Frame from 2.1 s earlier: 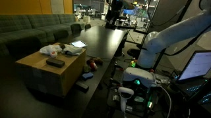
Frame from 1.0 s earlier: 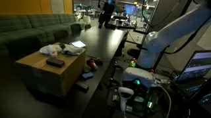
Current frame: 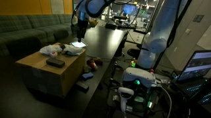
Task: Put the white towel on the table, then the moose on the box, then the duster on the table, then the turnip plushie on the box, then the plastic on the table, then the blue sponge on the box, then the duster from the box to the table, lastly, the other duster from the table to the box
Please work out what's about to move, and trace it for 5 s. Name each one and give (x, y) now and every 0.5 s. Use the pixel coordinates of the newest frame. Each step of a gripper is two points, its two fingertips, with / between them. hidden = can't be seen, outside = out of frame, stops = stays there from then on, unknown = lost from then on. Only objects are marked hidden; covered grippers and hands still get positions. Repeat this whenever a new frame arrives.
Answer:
white towel: (72, 50) (72, 50) (72, 50) (72, 50) (73, 50) (74, 49) (77, 47) (82, 45) (85, 45) (85, 46) (86, 48)
black duster: (63, 47) (63, 47) (63, 47) (63, 47) (63, 46) (63, 46) (65, 45) (68, 45) stops
gripper: (83, 38)/(80, 42) (76, 42)/(74, 47) (73, 46)/(70, 50) (74, 48)/(71, 52) (73, 49)/(70, 53) (72, 50)/(72, 51) (77, 45)/(76, 46) (83, 42)/(82, 43) (86, 42)/(86, 43) (90, 43)/(89, 44) (87, 46)/(86, 47)

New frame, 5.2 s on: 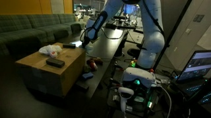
white towel: (87, 48) (88, 61) stops
brown moose plushie: (95, 61) (95, 61) (95, 61) (95, 61) (95, 61) (95, 61) (95, 61) (95, 61) (97, 61) (100, 57) (100, 51)
gripper: (85, 47)/(84, 48) (89, 45)/(85, 48) (95, 48)/(90, 50) (97, 52)/(93, 55) (97, 55)/(94, 58) (97, 58)/(94, 60) (97, 59)/(94, 62) (96, 61)/(94, 62) (97, 61)/(97, 61) (101, 58)/(100, 58) (101, 51)/(100, 52)

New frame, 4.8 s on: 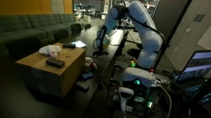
brown moose plushie: (101, 53) (99, 47) (96, 42) (88, 41) (80, 43) (73, 46) (69, 50) (69, 52) stops
gripper: (101, 54)/(100, 54) (100, 47)/(99, 48) (96, 43)/(96, 44) (89, 42)/(88, 42) (80, 44)/(80, 45) (74, 48)/(73, 49) (70, 51)/(69, 52) (70, 52)/(69, 54) (70, 48)/(67, 53) (69, 43)/(66, 48) (69, 41)/(66, 45)

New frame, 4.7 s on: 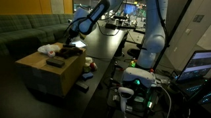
black duster: (69, 46) (69, 46) (69, 46) (69, 45) (70, 45) (70, 44) (69, 43) (71, 41) (79, 39) (89, 42) (96, 49)
gripper: (70, 42)/(66, 46) (69, 41)/(66, 45) (70, 42)/(67, 45) (71, 41)/(68, 45) (71, 43)/(68, 46) (71, 45)/(69, 47) (70, 45)/(69, 47) (70, 41)/(69, 43) (78, 38)/(77, 40) (90, 41)/(89, 43) (97, 48)/(96, 50)

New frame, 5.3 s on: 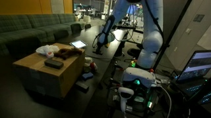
black duster: (98, 52) (97, 57) (97, 59) (98, 61) stops
gripper: (98, 52)/(97, 54) (98, 57)/(97, 59) (98, 58)/(96, 61) (100, 57)/(97, 60) (99, 57)/(96, 60) (99, 58)/(96, 62) (97, 60)/(95, 64) (95, 62)/(93, 66) (95, 63)/(92, 67) stops

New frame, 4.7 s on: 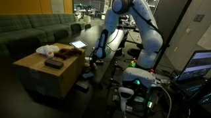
red turnip plushie with green leaves: (91, 67) (91, 67) (91, 67) (91, 68) (92, 67) (93, 65) (94, 56) (94, 48) (87, 42) (78, 40) (72, 41)
gripper: (94, 63)/(91, 66) (94, 63)/(90, 67) (95, 63)/(91, 66) (93, 64)/(92, 66) (93, 65)/(92, 65) (96, 62)/(95, 63) (98, 55)/(97, 56) (96, 44)/(96, 45) (90, 39)/(89, 40) (80, 36)/(79, 37) (75, 37)/(74, 37)

